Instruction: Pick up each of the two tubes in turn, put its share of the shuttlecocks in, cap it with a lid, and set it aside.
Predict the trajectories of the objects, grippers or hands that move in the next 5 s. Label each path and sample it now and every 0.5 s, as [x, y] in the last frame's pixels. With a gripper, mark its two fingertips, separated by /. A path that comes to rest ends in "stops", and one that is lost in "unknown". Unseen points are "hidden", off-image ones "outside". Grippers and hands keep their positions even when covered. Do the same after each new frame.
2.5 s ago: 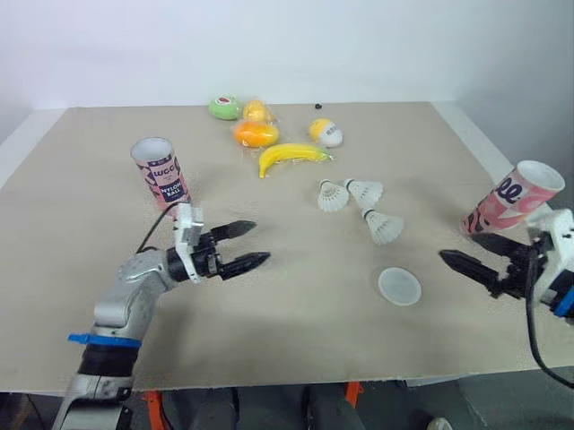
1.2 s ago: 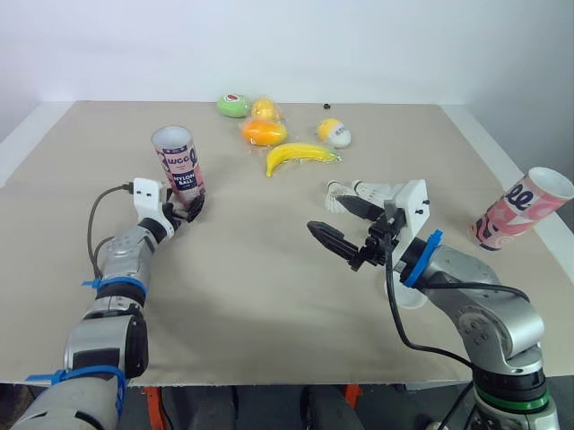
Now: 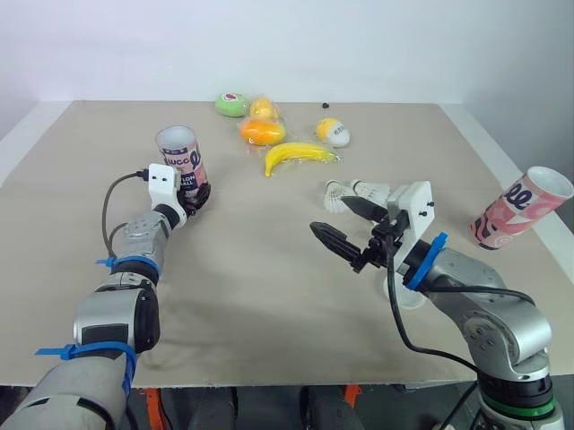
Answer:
pink shuttlecock tube: [183, 167] [192, 201] [200, 230] [202, 235] [203, 236] [212, 234] [216, 233] [219, 234] stops
white shuttlecock: [338, 196] [332, 194] [324, 192] [307, 186] [283, 175] [249, 199] [228, 219] hidden hidden hidden hidden
white shuttlecock: hidden hidden [379, 223] [379, 223] hidden [384, 226] [389, 229] [393, 231] [394, 232] [362, 226] [306, 215]
round translucent white lid: [405, 289] [399, 287] [395, 285] hidden [396, 286] [400, 287] [404, 290] [411, 294] stops
left gripper: [177, 182]/[209, 184] [183, 210]/[201, 229] [189, 234]/[196, 267] [190, 238]/[196, 273] [191, 240]/[197, 274] [199, 237]/[205, 271] [202, 236]/[208, 271] [206, 236]/[213, 271] stops
right gripper: [340, 198]/[309, 225] [329, 195]/[301, 215] [319, 193]/[296, 206] [311, 193]/[303, 200] [298, 190]/[291, 195] [273, 207]/[269, 216] [266, 207]/[267, 232] [349, 203]/[334, 233] [390, 234]/[368, 250] [364, 233]/[346, 244] [313, 224]/[303, 233]

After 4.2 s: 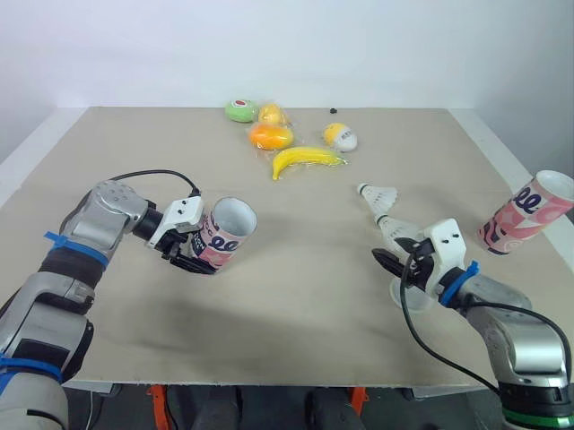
white shuttlecock: [396, 232] [339, 221] [283, 211] [241, 212] [230, 224] [230, 224] [230, 224] [230, 224] [230, 224] hidden hidden
white shuttlecock: [378, 198] hidden hidden hidden hidden [380, 198] [366, 193] [329, 180] [295, 180] [266, 199] [236, 217]
right gripper: [395, 239]/[372, 251] [344, 230]/[329, 239] [293, 220]/[285, 228] [284, 204]/[278, 221] [350, 200]/[335, 224] [394, 207]/[372, 220] [367, 194]/[352, 204] [330, 186]/[320, 193] [298, 182]/[293, 190] [275, 181]/[273, 200] [251, 181]/[253, 210]

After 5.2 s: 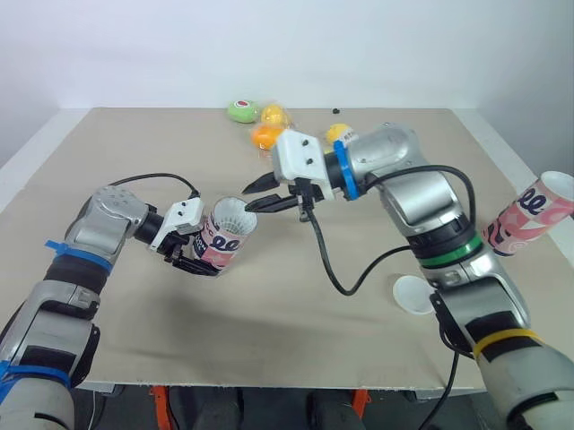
pink shuttlecock tube: [222, 236] [221, 236] [215, 239] [238, 229] [272, 227] [294, 248] [300, 262] [298, 265] [297, 265] stops
white shuttlecock: [231, 221] [229, 225] hidden [242, 215] [272, 210] [295, 230] [302, 246] [299, 250] stops
round translucent white lid: [415, 296] [415, 296] hidden [415, 297] [413, 295] [410, 290] [403, 291] [343, 245] [314, 237] [305, 231] [302, 235]
left gripper: [212, 238]/[220, 272] [210, 239]/[218, 273] [207, 240]/[215, 274] [234, 236]/[243, 268] [277, 239]/[286, 268] [302, 259]/[307, 290] [305, 270]/[309, 302] [300, 273]/[304, 304] [297, 273]/[300, 304] stops
right gripper: [241, 193]/[244, 209] [219, 230]/[223, 235] [218, 222]/[222, 228] [288, 207]/[295, 224] [367, 249]/[378, 280] [393, 261]/[399, 285] [393, 268]/[394, 277] [328, 219]/[330, 226] [295, 215]/[298, 221] [286, 209]/[290, 215] [282, 214]/[285, 220]

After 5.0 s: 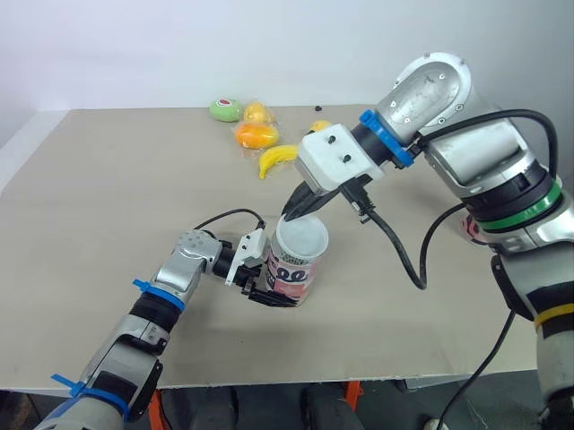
round translucent white lid: [302, 235] [292, 243] [294, 245] [288, 244] [283, 242] [285, 241] [289, 240] [288, 241] [290, 243] [289, 241] [288, 239]
left gripper: [294, 272]/[297, 303] [284, 275]/[286, 306] [285, 275]/[288, 306] [286, 273]/[290, 305] [286, 271]/[292, 303] [288, 271]/[294, 301] [291, 270]/[297, 301] [291, 270]/[296, 301] [292, 271]/[298, 302] [275, 267]/[279, 301] [258, 263]/[260, 299]
right gripper: [282, 214]/[285, 220] [274, 219]/[277, 225] [271, 229]/[275, 235] [258, 218]/[276, 241] [246, 206]/[276, 247] [242, 194]/[269, 236] [271, 214]/[274, 220] [275, 236]/[279, 242] [296, 189]/[302, 205] [300, 212]/[301, 240] [304, 235]/[300, 275]

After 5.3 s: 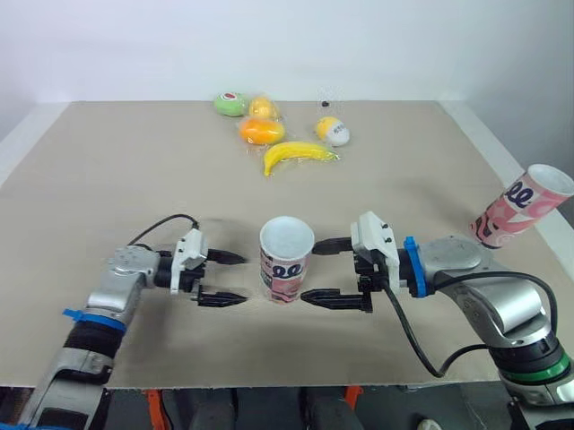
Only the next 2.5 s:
pink shuttlecock tube: [285, 260] [278, 259] [270, 258] [339, 220] [428, 173] [432, 190]
round translucent white lid: [287, 237] [279, 237] [270, 238] [349, 196] [449, 143] [450, 161]
left gripper: [248, 261]/[248, 298] [227, 218]/[231, 259] [228, 220]/[231, 262] [252, 210]/[255, 252] [282, 194]/[284, 236] [288, 196]/[289, 236]
right gripper: [306, 248]/[300, 297] [293, 243]/[285, 291] [281, 242]/[268, 289] [347, 212]/[327, 243] [432, 174]/[404, 185] [433, 201]/[404, 210]

